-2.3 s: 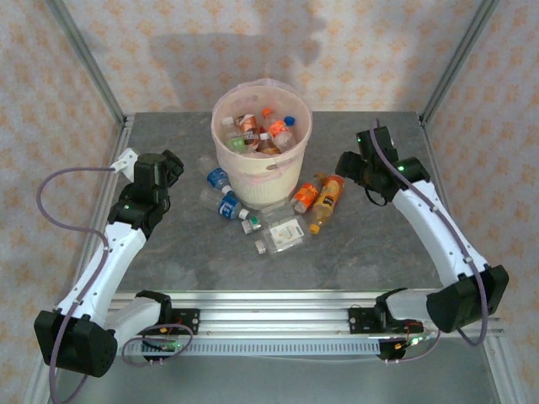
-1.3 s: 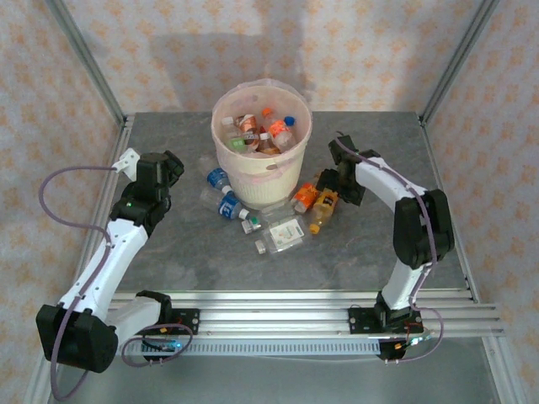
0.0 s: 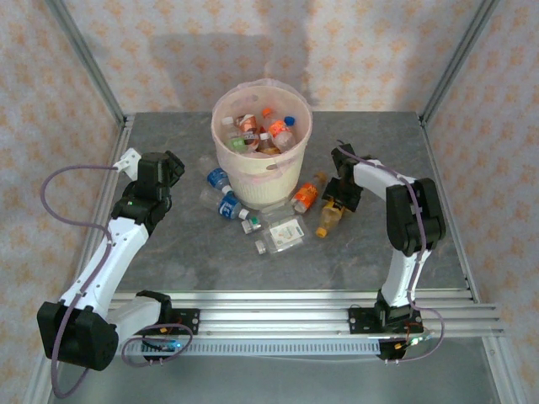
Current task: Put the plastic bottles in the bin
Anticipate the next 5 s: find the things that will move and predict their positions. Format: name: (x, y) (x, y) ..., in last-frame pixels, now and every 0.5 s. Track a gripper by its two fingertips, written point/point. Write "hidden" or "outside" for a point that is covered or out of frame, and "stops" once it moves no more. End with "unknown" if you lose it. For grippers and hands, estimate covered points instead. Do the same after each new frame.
yellow-capped orange drink bottle: (335, 206) (343, 199) (336, 150) (302, 101) (280, 105) (266, 116) (269, 127) (279, 136) stops
robot's right gripper: (330, 200)/(345, 207) (338, 192)/(351, 197) (332, 138)/(345, 144) (296, 87)/(307, 93) (272, 88)/(282, 94) (258, 107)/(270, 113) (256, 115)/(278, 122) (268, 109)/(293, 114) (279, 102)/(300, 105) (279, 104)/(294, 105) (273, 104)/(292, 105)

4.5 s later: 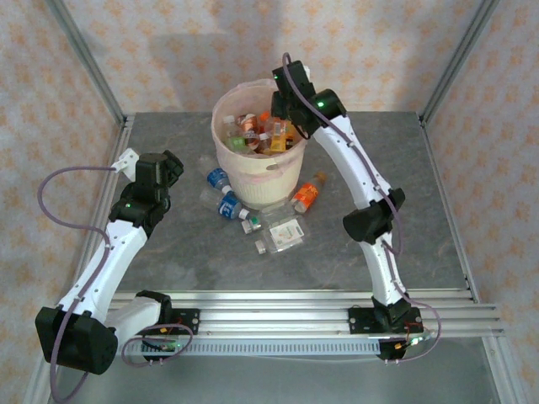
blue-labelled clear water bottle: (215, 174) (215, 174) (215, 174) (215, 174) (215, 174) (215, 174) (215, 174) (214, 174) (206, 161) (187, 138) (174, 112)
robot's left gripper: (142, 182)/(165, 159) (142, 183)/(166, 159) (149, 181)/(173, 159) (159, 180)/(184, 159) (178, 172)/(201, 155) (190, 173)/(211, 157) (198, 179)/(217, 163) (200, 174)/(214, 161) (197, 165)/(208, 155) (169, 125)/(182, 114) (137, 103)/(153, 91)
robot's right gripper: (279, 104)/(294, 105) (274, 104)/(292, 105) (272, 97)/(299, 100) (286, 103)/(322, 106) (321, 124)/(358, 130) (329, 133)/(366, 142) (328, 131)/(364, 140) (327, 131)/(363, 140) (327, 131)/(363, 140) (326, 133)/(363, 142) (327, 138)/(362, 147)

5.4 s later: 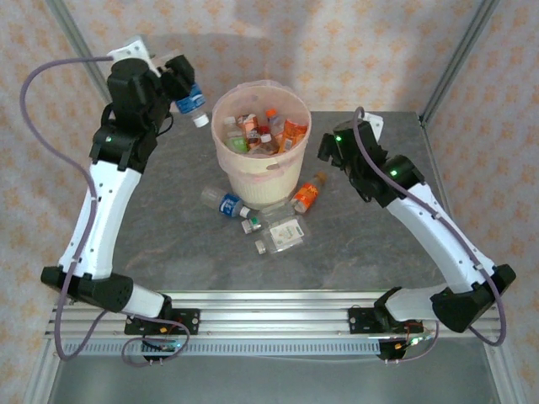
blue-labelled clear water bottle: (182, 88) (232, 96) (254, 109) (256, 123) (260, 130) stops
robot's left gripper: (162, 70)/(180, 60) (228, 66)/(247, 66) (253, 90)/(270, 94) (254, 99)/(271, 105) (262, 109)/(283, 118) (268, 108)/(285, 115) (260, 107)/(277, 113) (247, 94)/(278, 101) (167, 102)/(206, 93) (131, 174)/(158, 149) (153, 209)/(176, 185)
robot's right gripper: (331, 142)/(367, 152) (337, 143)/(372, 155) (339, 144)/(374, 155) (339, 144)/(374, 155) (340, 143)/(375, 155) (340, 143)/(375, 155) (340, 143)/(375, 155) (340, 143)/(375, 155) (343, 145)/(379, 157) (347, 148)/(382, 160) (349, 161)/(384, 172)

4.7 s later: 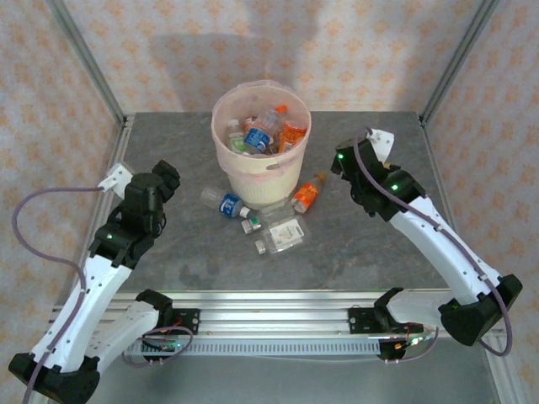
blue-labelled clear water bottle: (224, 202) (224, 202) (224, 202) (224, 202) (223, 202) (220, 201) (202, 195) (171, 165) (167, 116) (210, 79) (241, 97)
robot's left gripper: (137, 192)/(161, 166) (165, 217)/(187, 194) (188, 215)/(208, 194) (199, 207)/(218, 187) (207, 206)/(223, 187) (207, 203)/(217, 188) (188, 199)/(197, 185) (148, 157)/(165, 147) (146, 92)/(168, 89) (203, 47)/(224, 52) (244, 74)/(260, 84)
robot's right gripper: (348, 155)/(383, 166) (349, 163)/(384, 174) (351, 165)/(385, 178) (350, 167)/(384, 179) (347, 168)/(380, 179) (347, 168)/(380, 179) (348, 168)/(381, 179) (352, 167)/(385, 181) (351, 166)/(383, 181) (349, 168)/(380, 183) (348, 169)/(379, 184)

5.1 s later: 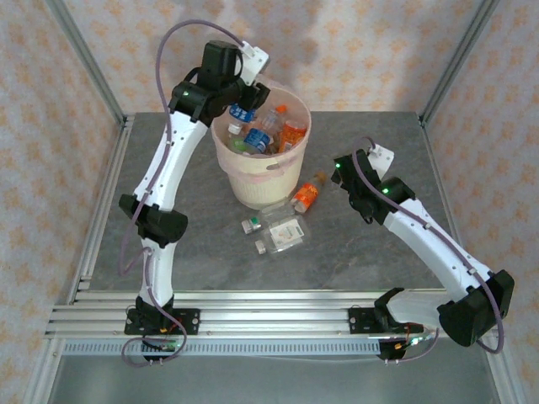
blue-labelled clear water bottle: (247, 104) (246, 111) stops
orange-labelled bottle with gold cap: (308, 193) (308, 193) (308, 193) (308, 193) (308, 193) (308, 193) (308, 193) (308, 193) (314, 193) (325, 194) (331, 194)
robot's left gripper: (247, 78)/(262, 88) (245, 85)/(260, 99) (244, 84)/(264, 103) (237, 76)/(260, 90) (170, 83)/(214, 87) (140, 151)/(178, 138) (126, 178)/(158, 155) (123, 187)/(151, 162) (129, 190)/(156, 165) stops
robot's right gripper: (348, 169)/(379, 184) (348, 169)/(379, 184) (348, 169)/(379, 184) (347, 170)/(378, 185) (337, 173)/(367, 188) (321, 179)/(349, 193) (311, 185)/(337, 199) (305, 186)/(330, 200) (307, 185)/(331, 199) (318, 194)/(340, 207) (324, 203)/(345, 213)

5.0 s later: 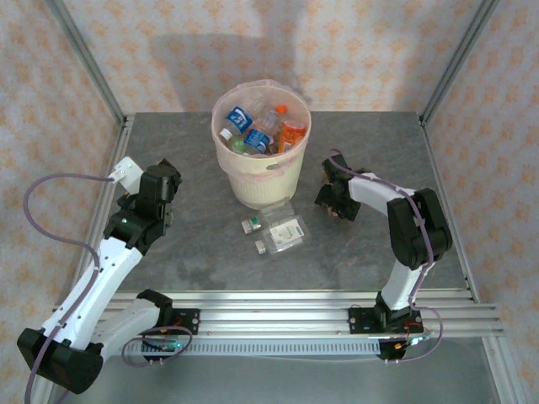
orange-labelled bottle with gold cap: (331, 194) (334, 192) (345, 162) (343, 111) (306, 80) (270, 80) (258, 97) (255, 114) (248, 131) stops
robot's left gripper: (132, 190)/(159, 166) (132, 190)/(159, 166) (133, 190)/(160, 166) (133, 190)/(161, 166) (135, 190)/(162, 166) (137, 189)/(165, 167) (137, 189)/(165, 166) (137, 189)/(165, 166) (137, 188)/(164, 165) (137, 188)/(164, 165) (141, 185)/(170, 164)
robot's right gripper: (324, 203)/(345, 213) (330, 207)/(345, 213) (335, 176)/(352, 183) (330, 132)/(348, 140) (295, 95)/(313, 100) (259, 100)/(277, 101) (251, 127)/(269, 123) (255, 134)/(280, 128) (247, 139)/(270, 134) (240, 143)/(259, 140) (244, 135)/(270, 131)

